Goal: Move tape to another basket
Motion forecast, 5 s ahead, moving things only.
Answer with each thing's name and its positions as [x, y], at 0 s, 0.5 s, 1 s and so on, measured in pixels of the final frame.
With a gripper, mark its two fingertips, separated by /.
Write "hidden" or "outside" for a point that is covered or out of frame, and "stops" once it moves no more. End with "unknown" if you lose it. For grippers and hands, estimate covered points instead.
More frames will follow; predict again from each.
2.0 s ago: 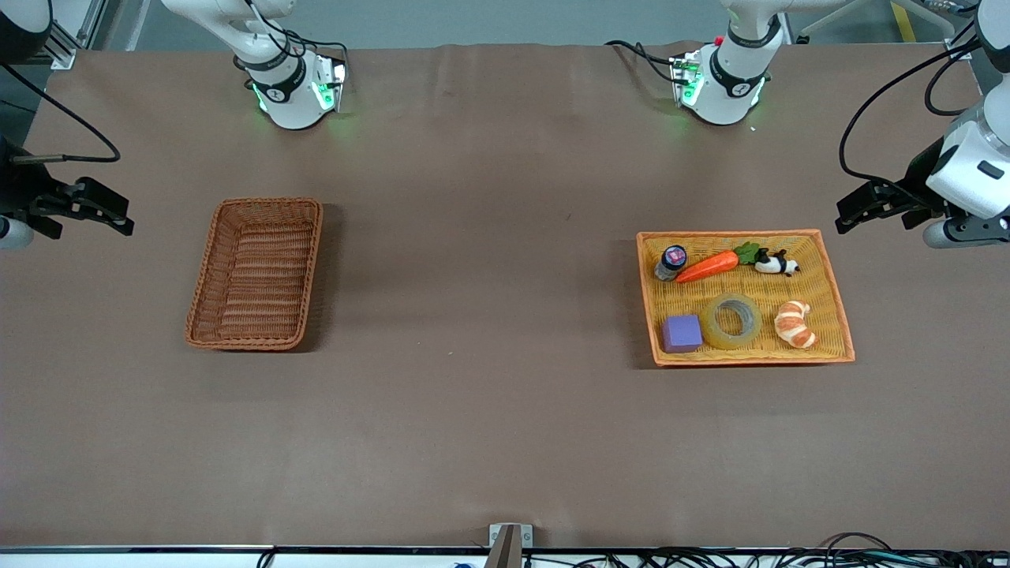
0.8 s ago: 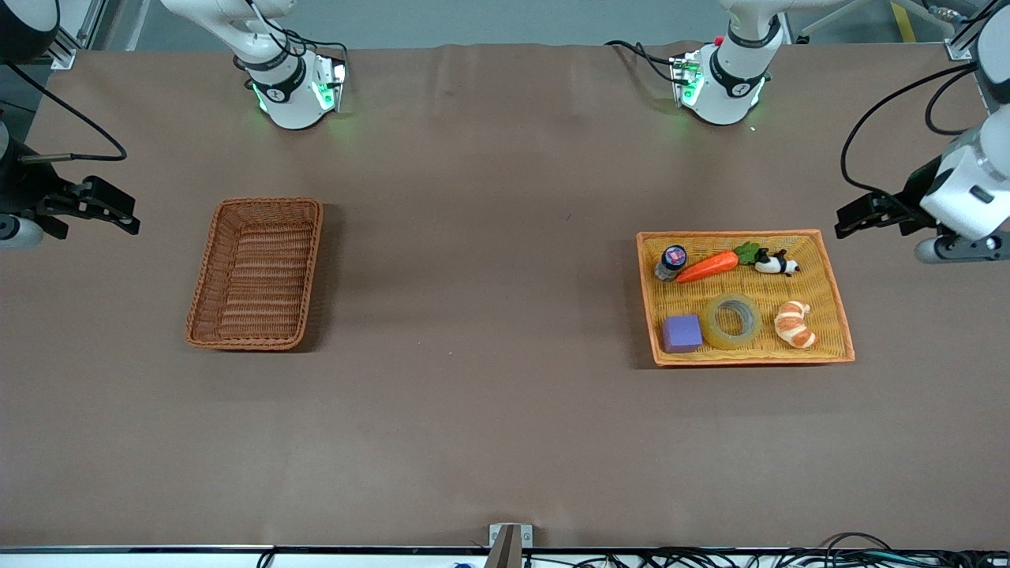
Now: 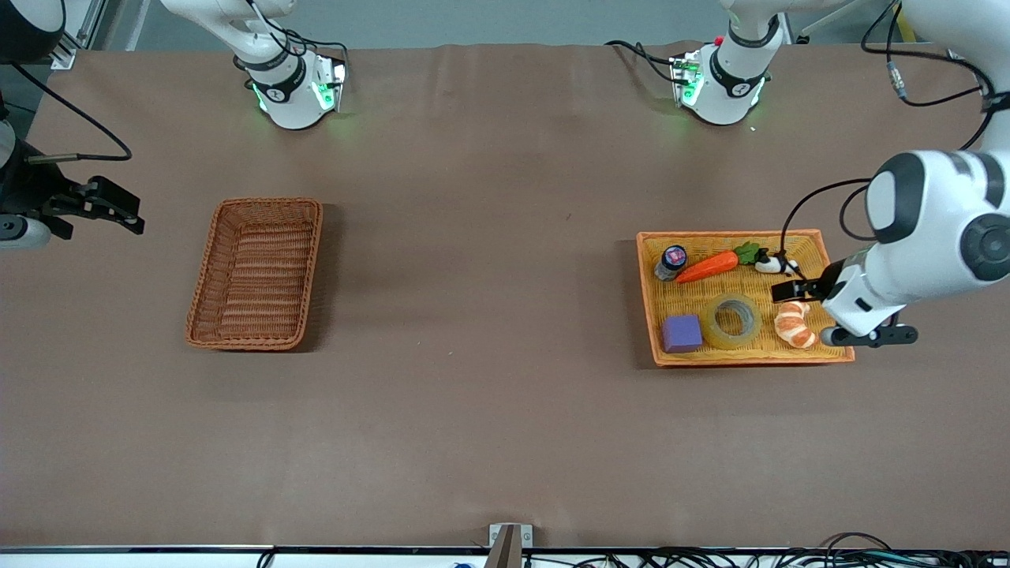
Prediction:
yellow tape roll: [731, 320] [731, 320] [731, 320] [731, 320] [731, 320] [738, 326] [728, 319] [600, 306] [497, 289] [447, 284] [448, 286]
robot's left gripper: [774, 299]/[822, 297] [754, 311]/[797, 309] [741, 316]/[782, 314] [729, 318]/[770, 317] [735, 319]/[755, 319] [752, 325]/[762, 324] [747, 317]/[757, 316] [619, 304]/[629, 303] [505, 285]/[514, 284] [460, 281]/[471, 280] [451, 283]/[478, 281]
robot's right gripper: [73, 232]/[139, 228] [73, 232]/[139, 228] [73, 233]/[139, 228] [73, 233]/[138, 229] [71, 233]/[136, 229] [68, 233]/[133, 229] [66, 233]/[132, 229] [66, 236]/[132, 232] [71, 236]/[137, 232] [77, 241]/[142, 237] [106, 247]/[166, 241]

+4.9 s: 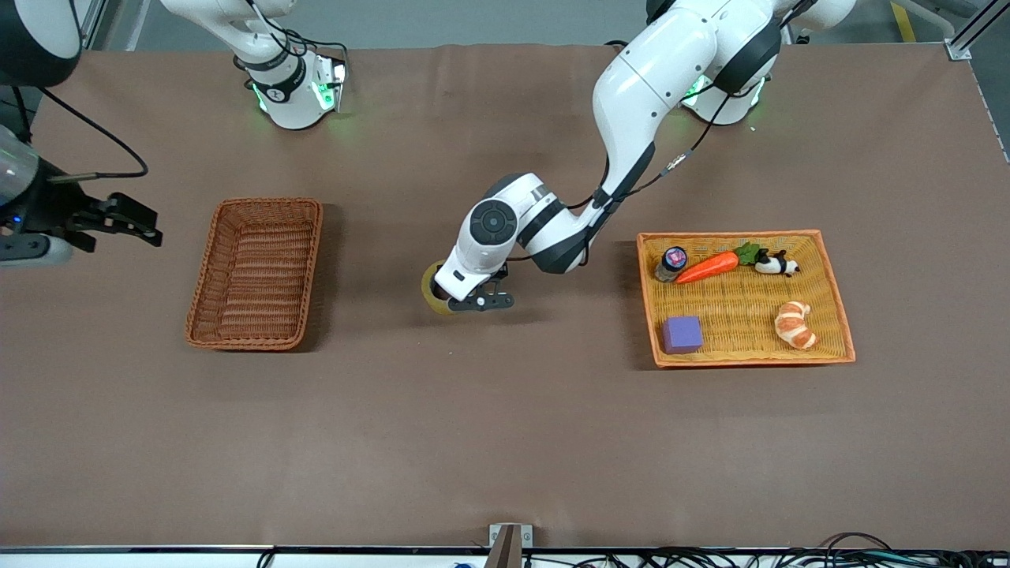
yellow tape roll: [448, 286] [448, 286] [448, 286] [448, 285] [450, 284] [452, 282] [425, 278] [360, 267] [276, 259] [238, 260] [251, 266]
robot's left gripper: [454, 282]/[476, 280] [480, 289]/[524, 283] [605, 300]/[655, 292] [741, 268]/[797, 261] [776, 222]/[838, 217] [781, 223]/[842, 217] [787, 226]/[847, 218] [786, 225]/[844, 219] [797, 224]/[855, 218] stops
robot's right gripper: [95, 245]/[157, 240] [218, 283]/[269, 275] [359, 271]/[402, 267] [400, 271]/[440, 273] [413, 275]/[451, 277] [427, 278]/[439, 279] [414, 284]/[423, 285] [326, 269]/[338, 269] [216, 260]/[229, 259] [213, 261]/[223, 260] [238, 270]/[248, 269]

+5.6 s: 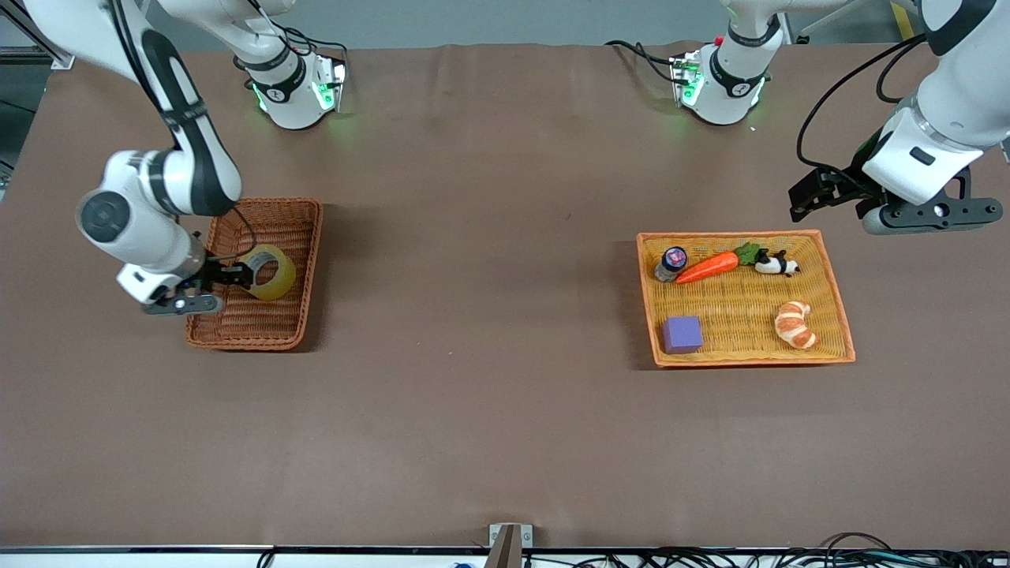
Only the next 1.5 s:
robot's right gripper: [211, 286]/[244, 283] [102, 273]/[162, 270] [38, 206]/[105, 207] [38, 200]/[105, 201]

